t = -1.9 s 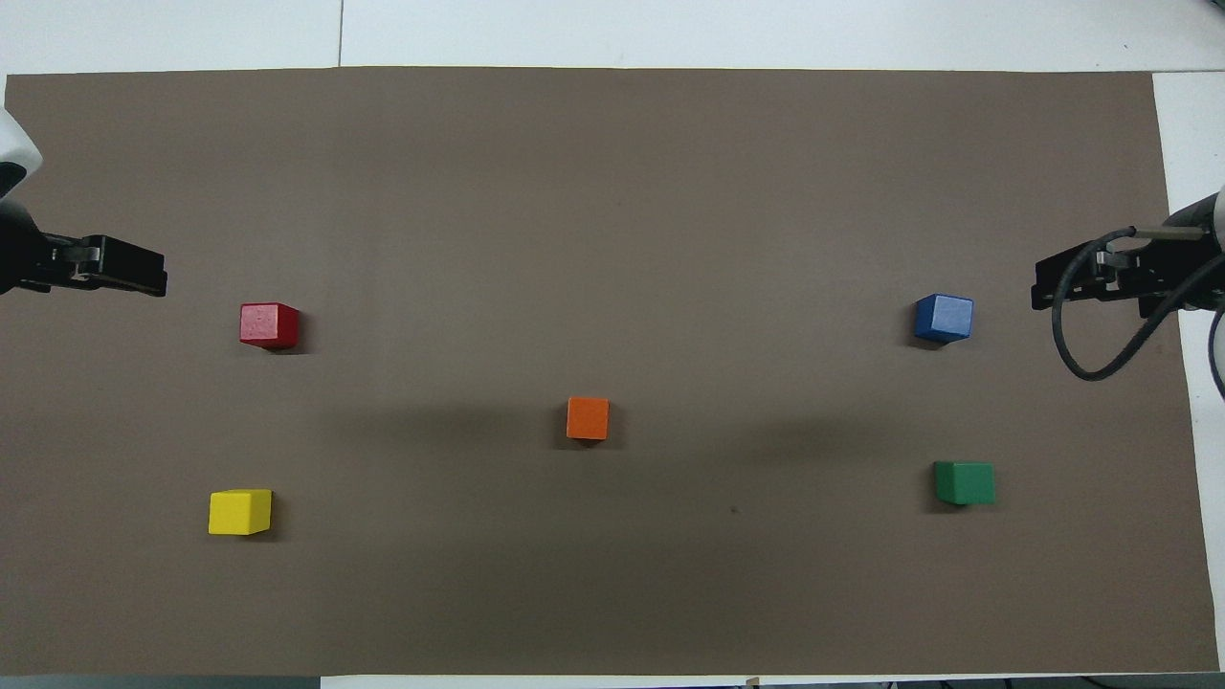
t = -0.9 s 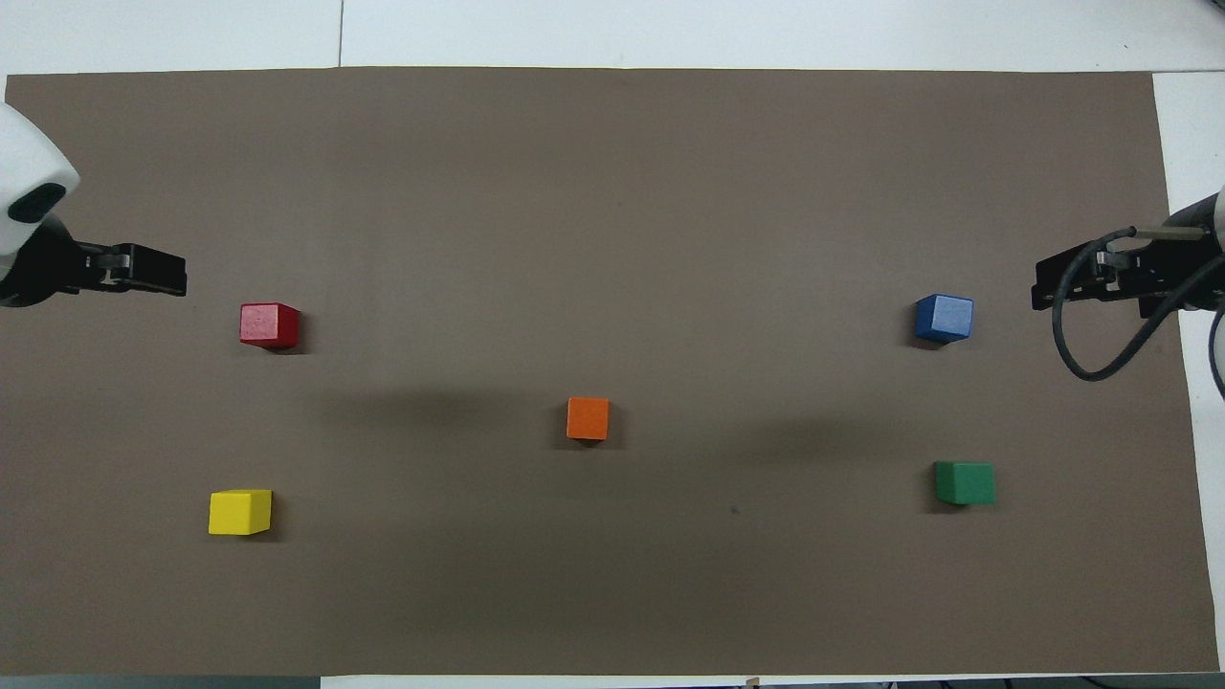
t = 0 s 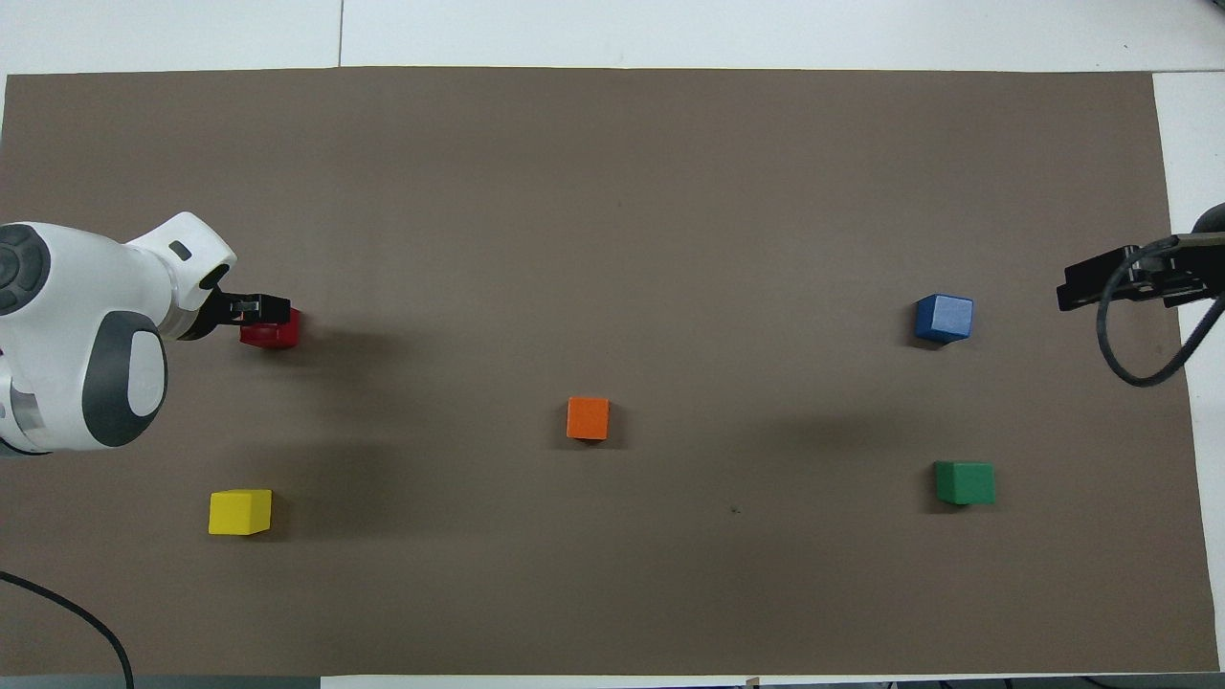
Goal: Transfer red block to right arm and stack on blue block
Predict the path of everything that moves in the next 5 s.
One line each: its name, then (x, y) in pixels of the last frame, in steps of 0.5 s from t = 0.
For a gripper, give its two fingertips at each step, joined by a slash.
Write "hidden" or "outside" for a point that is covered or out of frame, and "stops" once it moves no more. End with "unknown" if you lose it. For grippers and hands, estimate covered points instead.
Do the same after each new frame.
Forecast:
red block: (270, 325) (271, 325) (278, 321) (279, 292) (384, 275) (508, 297) (621, 327) (670, 322) (667, 309) (674, 308) (681, 306)
robot's left gripper: (277, 309)/(205, 311) (291, 323)/(222, 324) (297, 327)/(256, 330) (295, 282)/(263, 313) (418, 254)/(405, 316) (597, 287)/(600, 349) (691, 299)/(709, 358) (677, 297)/(699, 350) (671, 274)/(696, 325) (689, 284)/(713, 336) (688, 276)/(714, 327)
robot's right gripper: (1166, 297)/(1067, 299) (1056, 293)/(1008, 287) (909, 290)/(909, 266) (796, 295)/(823, 265) (740, 300)/(785, 268) (712, 299)/(773, 269) (657, 304)/(719, 275) (658, 302)/(719, 273) (660, 298)/(722, 269) (651, 301)/(710, 274) (649, 301)/(706, 275)

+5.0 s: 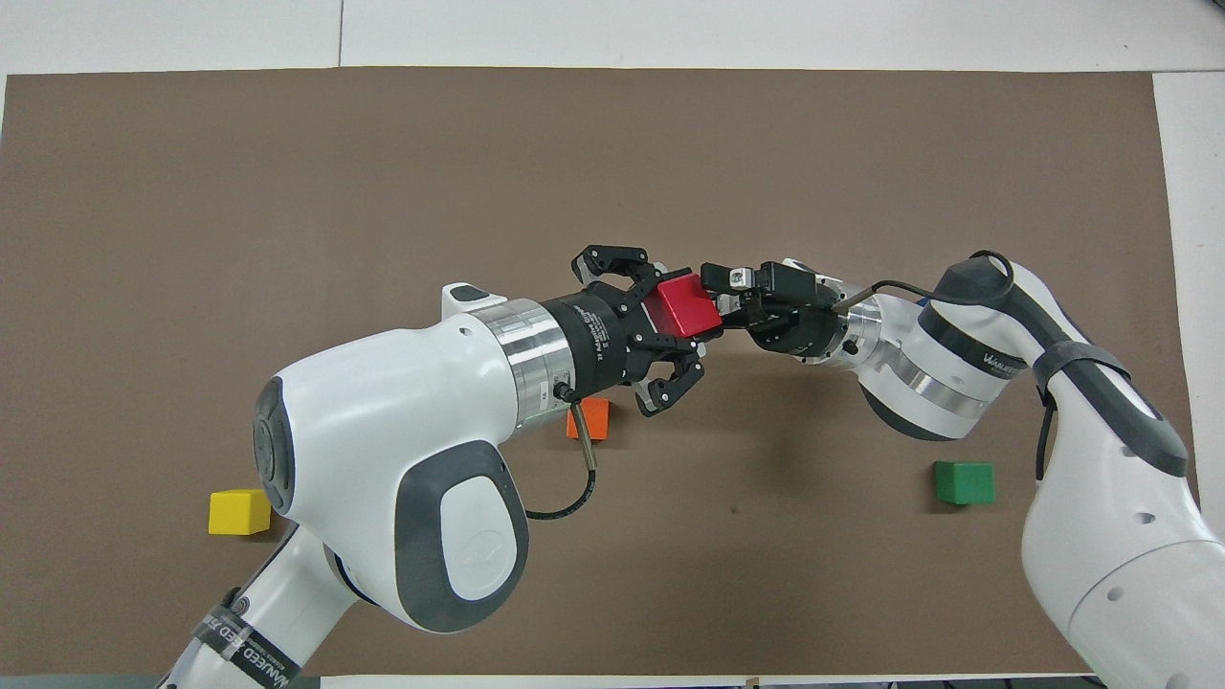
red block: (681, 306) (684, 305) (685, 304) (678, 303) (672, 302) (709, 302) (896, 283) (1064, 255) (1036, 203) (974, 253) (954, 284)
robot's left gripper: (687, 272)/(713, 323) (684, 270)/(711, 320) (687, 269)/(714, 319) (665, 252)/(711, 337) (537, 231)/(585, 317) (314, 173)/(369, 252) (293, 191)/(296, 274) (244, 208)/(185, 264) (215, 263)/(126, 282) (264, 327)/(175, 337) (219, 338)/(123, 345)
robot's right gripper: (649, 300)/(703, 275) (649, 294)/(690, 274) (650, 290)/(682, 274) (649, 283)/(679, 267) (648, 282)/(675, 266) (745, 276)/(753, 254) (925, 280)/(913, 266) (1071, 232)/(1033, 231) (1054, 166)/(1008, 173) (991, 222)/(947, 228) (976, 252)/(933, 257)

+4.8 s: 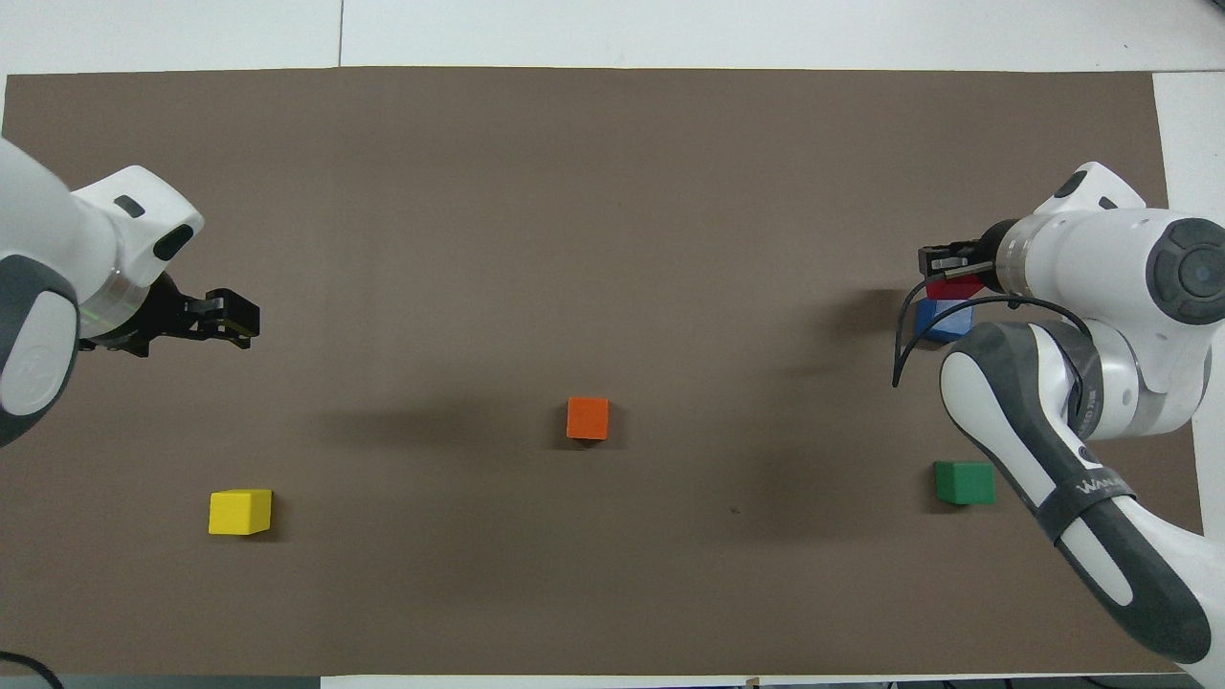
red block: (955, 278) (952, 297) (960, 303) (968, 309) stops
robot's left gripper: (242, 334)/(146, 343) (224, 308)/(132, 312) (236, 321)/(144, 324) (243, 324)/(151, 326) (250, 318)/(157, 318) (239, 325)/(140, 324) (227, 329)/(127, 329) (217, 331)/(115, 332) stops
robot's right gripper: (974, 246)/(931, 252) (975, 265)/(931, 269) (995, 280)/(950, 282) (993, 284)/(949, 286) (990, 286)/(946, 289) stops

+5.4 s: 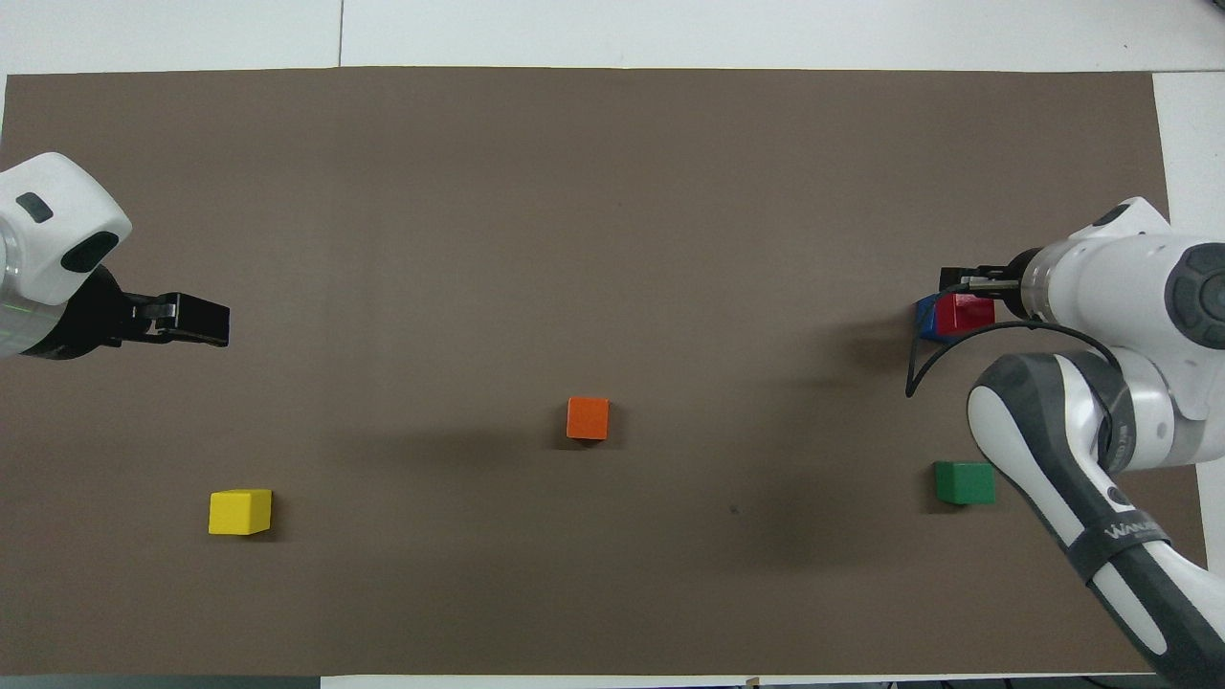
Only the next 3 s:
robot's right gripper: (1022, 279)/(958, 274) (1063, 286)/(976, 277) (1092, 352)/(1001, 349) (1156, 340)/(1057, 336) (1156, 320)/(1057, 315) (1166, 320)/(1068, 313) (1185, 318)/(1084, 313)

